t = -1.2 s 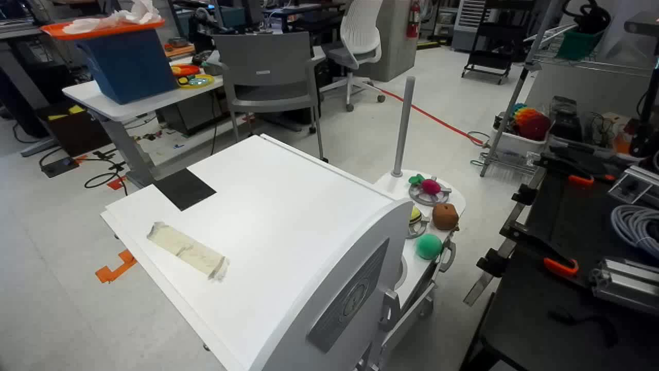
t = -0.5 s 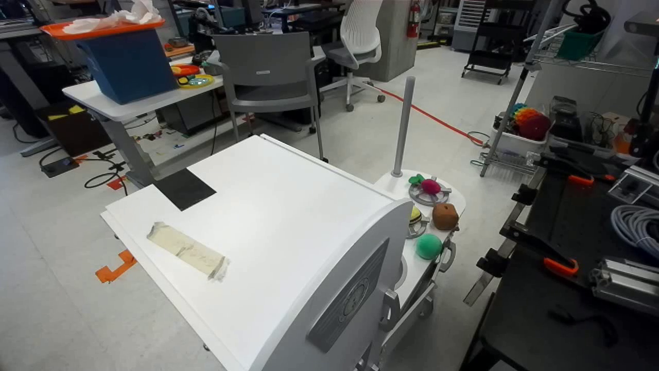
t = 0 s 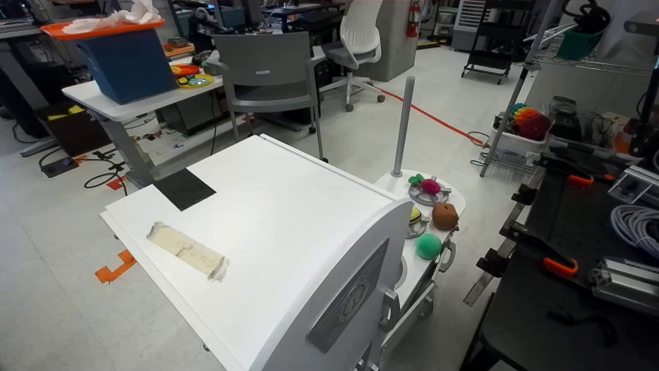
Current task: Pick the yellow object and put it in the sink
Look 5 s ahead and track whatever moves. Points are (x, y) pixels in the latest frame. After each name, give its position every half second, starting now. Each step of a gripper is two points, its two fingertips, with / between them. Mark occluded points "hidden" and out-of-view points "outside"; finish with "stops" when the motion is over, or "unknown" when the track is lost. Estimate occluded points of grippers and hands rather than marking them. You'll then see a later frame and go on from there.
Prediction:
gripper: outside (489, 54)/(473, 73) (447, 132)/(430, 149) (422, 174)/(405, 191) (420, 195)/(403, 213) (416, 206)/(404, 219) (404, 216)/(401, 220) (391, 238)/(389, 241) (390, 252)/(389, 255) (382, 250)/(380, 256) (381, 247)/(377, 269)

